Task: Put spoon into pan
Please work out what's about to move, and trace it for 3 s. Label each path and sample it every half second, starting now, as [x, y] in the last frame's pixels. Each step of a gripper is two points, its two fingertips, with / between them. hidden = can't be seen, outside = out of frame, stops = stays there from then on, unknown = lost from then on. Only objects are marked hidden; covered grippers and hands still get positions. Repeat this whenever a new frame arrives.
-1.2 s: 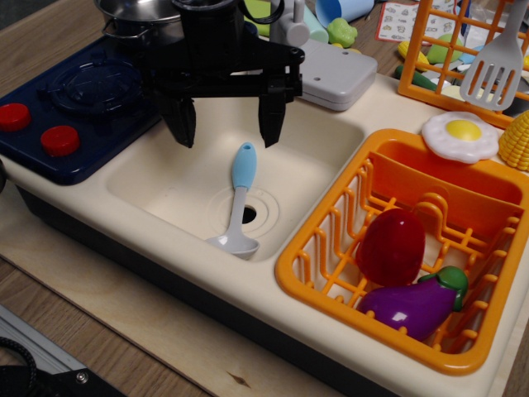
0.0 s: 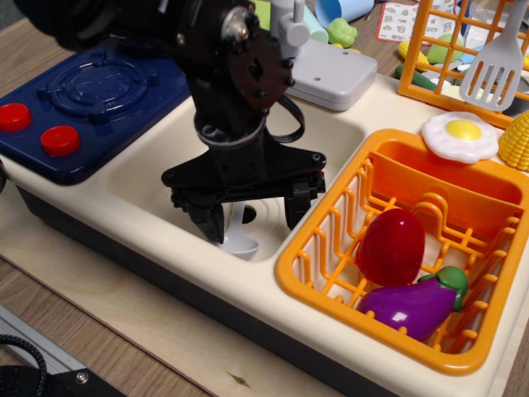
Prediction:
gray spoon with blue handle: [239, 201] [235, 192] [232, 184] [194, 138] [133, 68] [87, 22] [67, 3]
black robot gripper: [217, 242]/[294, 229] [220, 230]/[273, 222] [224, 218]/[252, 215] [188, 170]/[206, 170] [126, 98]/[145, 99] [83, 43]/[103, 44] [66, 17]/[85, 17]

